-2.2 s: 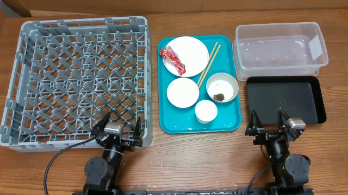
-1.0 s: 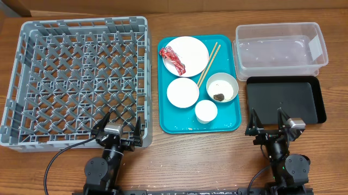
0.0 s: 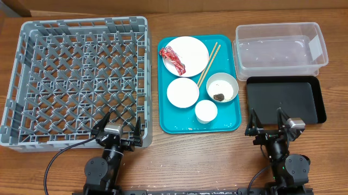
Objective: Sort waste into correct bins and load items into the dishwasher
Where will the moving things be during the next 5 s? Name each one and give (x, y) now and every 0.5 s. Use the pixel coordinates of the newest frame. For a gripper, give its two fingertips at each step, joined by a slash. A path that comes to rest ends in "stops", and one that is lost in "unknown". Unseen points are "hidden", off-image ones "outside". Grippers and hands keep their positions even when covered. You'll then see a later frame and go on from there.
red wrapper: (172, 60) (172, 60) (172, 60) (172, 60) (172, 60) (175, 52) hidden hidden (259, 44) (253, 42) hidden
white crumpled napkin: (182, 55) (182, 55) (182, 55) (182, 55) (182, 55) (181, 53) hidden hidden (267, 53) (264, 57) (264, 57)
robot's right gripper: (251, 110)/(278, 109) (242, 113)/(268, 106) (237, 72)/(265, 64) (190, 38)/(212, 31) (179, 53)/(199, 45) (177, 64)/(196, 53) (189, 55)/(189, 55) (279, 5)/(279, 5) (259, 38)/(276, 48) (245, 26)/(269, 36) (191, 59)/(213, 61)

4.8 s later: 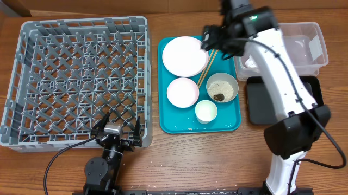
light grey bowl: (222, 87) (222, 87) (222, 87) (222, 87) (222, 87) (222, 87) (222, 88) (225, 88) (233, 81) (261, 85) (269, 97)
white rice: (221, 90) (221, 90) (221, 90) (221, 90) (221, 90) (221, 90) (221, 90) (223, 91) (232, 85) (264, 89) (278, 110)
brown food scrap: (219, 97) (219, 97) (219, 97) (219, 97) (219, 97) (219, 97) (219, 98) (222, 97) (231, 90) (263, 91) (275, 108)
robot's right gripper: (204, 45)/(227, 49) (191, 71)/(212, 73) (193, 74)/(213, 77) (187, 75)/(206, 76) (202, 81)/(215, 81) (205, 78)/(216, 80) (209, 85)/(215, 87) (212, 87)/(212, 87) (219, 72)/(219, 72) (255, 74)/(256, 74) (266, 90)/(266, 90)

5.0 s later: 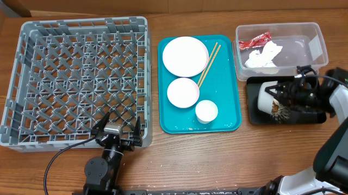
light grey bowl: (269, 97) (277, 89) (279, 85) (279, 86) (271, 82) (257, 75) (243, 68) (235, 72) (230, 78) (224, 84) (223, 86)
white rice: (278, 110) (275, 111) (276, 107) (276, 106) (276, 105) (276, 104) (276, 104) (277, 103) stops
brown food scrap: (275, 108) (289, 111) (289, 111) (289, 111) (289, 111) (289, 111) (289, 111) hidden hidden hidden hidden
robot's right gripper: (266, 90)/(266, 90) (281, 82)/(281, 82) (285, 75)/(285, 75) (286, 75)/(286, 75) (292, 73)/(291, 73) (292, 70)/(292, 70) (244, 61)/(244, 61) (213, 72)/(213, 72) (213, 79)/(213, 79) (208, 86)/(213, 85) (200, 73)/(213, 72)

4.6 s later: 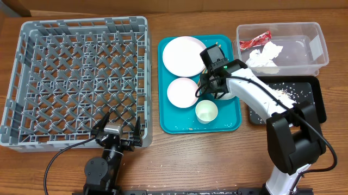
white cup: (206, 112) (206, 112) (206, 112) (206, 112) (206, 112) (207, 112) (207, 112) (206, 104) (198, 86) (180, 80) (157, 85)
robot's left gripper: (109, 113)/(138, 117) (109, 113)/(138, 117) (109, 113)/(138, 117) (109, 113)/(138, 117) (113, 114)/(140, 118) (100, 115)/(131, 117) (115, 95)/(143, 94) (135, 96)/(158, 94) (144, 84)/(151, 85) (151, 86)/(151, 81) (155, 88)/(153, 81)
robot's right gripper: (206, 87)/(215, 86) (196, 65)/(209, 65) (201, 93)/(213, 94) (201, 103)/(211, 104) (202, 103)/(212, 104) (209, 102)/(217, 103) (214, 112)/(223, 113) (215, 115)/(216, 115) (211, 74)/(211, 74) (182, 86)/(182, 86) (161, 87)/(161, 87)

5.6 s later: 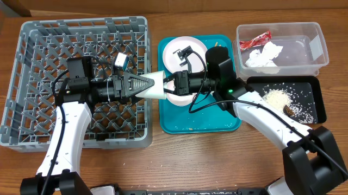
white cup: (151, 85) (150, 82) (136, 90) (130, 112) (129, 124) (131, 127) (131, 128) stops
pale pink bowl: (181, 91) (181, 91) (181, 91) (181, 91) (181, 91) (181, 91) (181, 91) (181, 91) (183, 92) (183, 91) (171, 75)
robot's left gripper: (155, 88)/(153, 82) (150, 83)/(149, 79) (131, 95)/(139, 86) (115, 113)/(134, 110) (118, 121)/(135, 119) (115, 124)/(139, 121) (131, 90)/(154, 88) (164, 75)/(183, 81) (172, 84)/(175, 85) (171, 89)/(171, 89) (152, 61)/(152, 61)
robot's right gripper: (156, 87)/(156, 87) (158, 84)/(165, 87) (196, 70)/(202, 79) (198, 76)/(209, 84) (198, 78)/(210, 86) (200, 78)/(210, 84) (212, 79)/(231, 87) (229, 84)/(253, 93) (231, 84)/(256, 93) stops

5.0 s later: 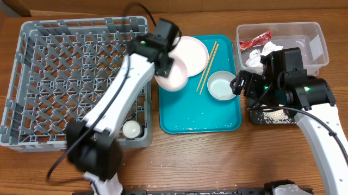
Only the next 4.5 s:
pale pink bowl: (171, 75) (113, 15) (110, 30) (119, 35) (128, 40) (133, 45) stops
robot's left gripper: (152, 61)/(152, 61) (106, 21)/(106, 21) (105, 31)/(106, 31) (115, 33)/(116, 34) (115, 36)/(127, 43) (130, 49)/(144, 57) (167, 53)/(190, 55) (200, 82)/(214, 82) (204, 86)/(212, 86) (207, 89)/(208, 89)

